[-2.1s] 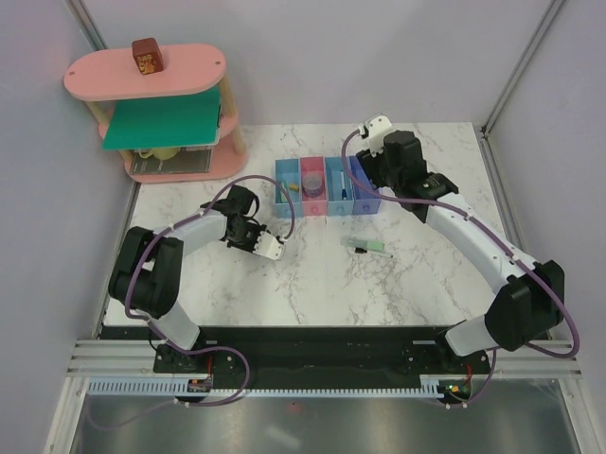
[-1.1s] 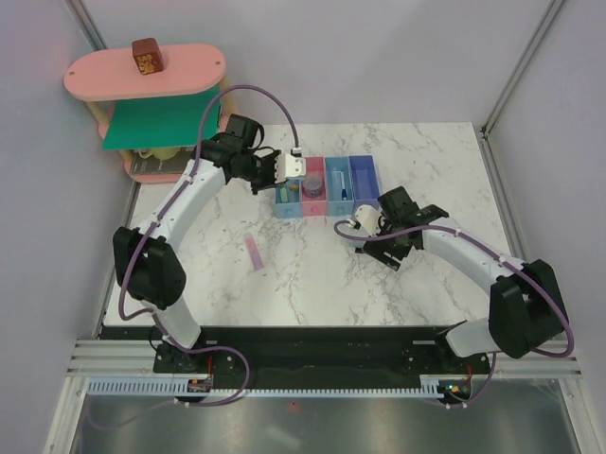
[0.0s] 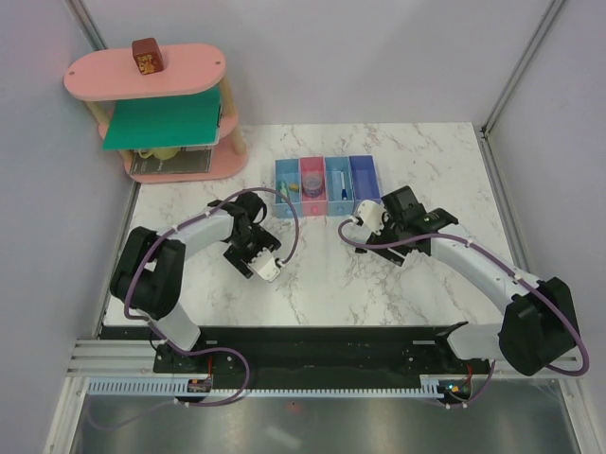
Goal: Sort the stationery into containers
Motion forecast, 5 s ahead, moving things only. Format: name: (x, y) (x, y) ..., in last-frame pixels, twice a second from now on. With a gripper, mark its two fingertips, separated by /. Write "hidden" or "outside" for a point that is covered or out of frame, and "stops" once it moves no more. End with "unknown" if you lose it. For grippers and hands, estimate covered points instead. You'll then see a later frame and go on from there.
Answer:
pink highlighter: hidden hidden hidden hidden hidden (340, 188) (360, 169) (365, 174) (367, 178) (369, 183) (369, 184)
robot's left gripper: (262, 244)/(244, 262) (259, 242)/(242, 258) (255, 248)/(243, 257) (254, 252)/(249, 256) (299, 218)/(296, 224) (340, 190)/(341, 194) (361, 170)/(362, 174) (366, 176)/(368, 180) (363, 178)/(369, 187) (337, 155)/(345, 167) (315, 171)/(322, 186)
robot's right gripper: (391, 255)/(402, 231) (390, 251)/(402, 228) (390, 250)/(403, 226) (391, 248)/(404, 224) (394, 258)/(408, 235) (396, 262)/(413, 240) (396, 262)/(413, 240) (395, 263)/(412, 241) (389, 263)/(404, 241) (386, 257)/(401, 236) (392, 236)/(410, 218)

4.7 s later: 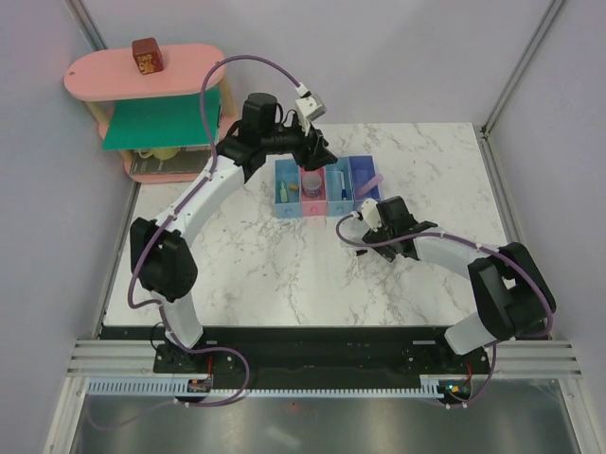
green highlighter: (365, 244) (361, 242) (365, 241) (367, 242) (374, 245) (373, 230) (372, 196) (376, 156) (379, 165) hidden hidden
white marker with black cap: (374, 249) (382, 246) (382, 246) (382, 246) (387, 256) (389, 261) stops
robot's left gripper: (329, 145)/(337, 160) (307, 199)/(313, 214) (341, 237)/(344, 250) (346, 239)/(350, 251) (355, 249)/(357, 255) (353, 253)/(353, 253) (350, 209)/(350, 209) (364, 165)/(364, 165) (368, 180)/(368, 181) (361, 178)/(369, 189) (366, 175)/(374, 187)
robot's right gripper: (389, 249)/(405, 228) (395, 236)/(414, 218) (404, 227)/(428, 211) (393, 235)/(415, 218) (411, 232)/(437, 218) (418, 227)/(446, 215) (424, 229)/(454, 218) (432, 227)/(462, 218) stops

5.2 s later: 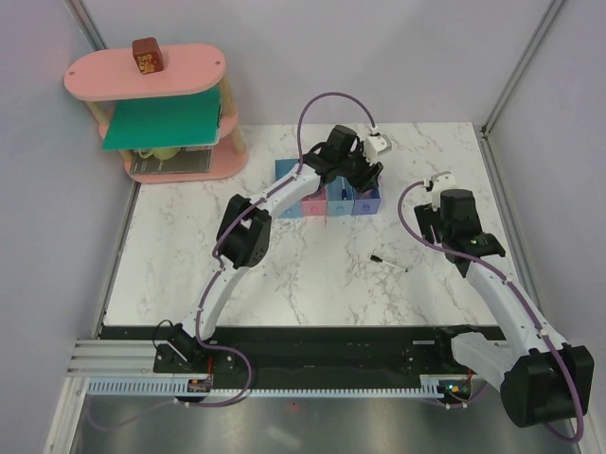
white marker with black cap: (389, 263) (389, 263) (389, 263) (389, 263) (389, 263) (388, 255) (381, 246) (380, 245) (378, 245) (378, 243) (354, 197)
robot's left gripper: (370, 174)/(378, 186) (366, 160)/(374, 174) (352, 165)/(360, 178) (323, 135)/(336, 153) (298, 152)/(310, 171) (288, 152)/(301, 172) (282, 154)/(295, 174) (280, 158)/(293, 178) (276, 155)/(290, 176) (270, 161)/(283, 182) (255, 172)/(270, 192)
robot's right gripper: (431, 228)/(462, 220) (418, 232)/(447, 220) (404, 257)/(424, 239) (396, 287)/(404, 266) (391, 290)/(399, 270) (390, 258)/(404, 240) (387, 250)/(405, 233) (375, 248)/(393, 233) (371, 262)/(386, 251) (381, 256)/(381, 256) (365, 211)/(365, 211)

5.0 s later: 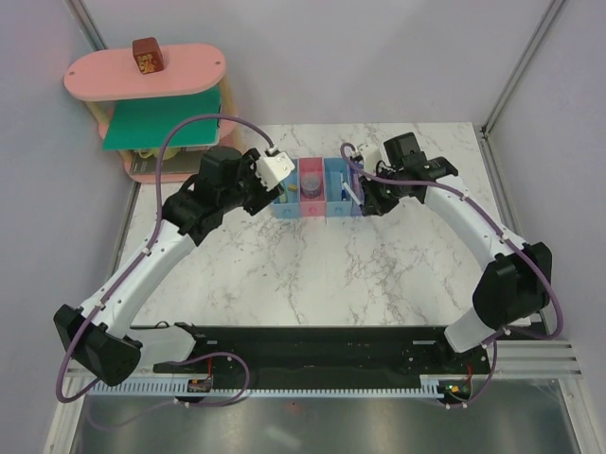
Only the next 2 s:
white marker with black cap: (353, 196) (335, 183) stops
robot's left gripper: (255, 172)/(270, 192) (248, 185)/(266, 210) (245, 184)/(267, 214) (235, 184)/(259, 215) (226, 213)/(252, 240)
robot's right gripper: (365, 211)/(365, 211) (343, 194)/(343, 194) (336, 191)/(344, 187) (348, 169)/(373, 152) (394, 221)/(422, 198)

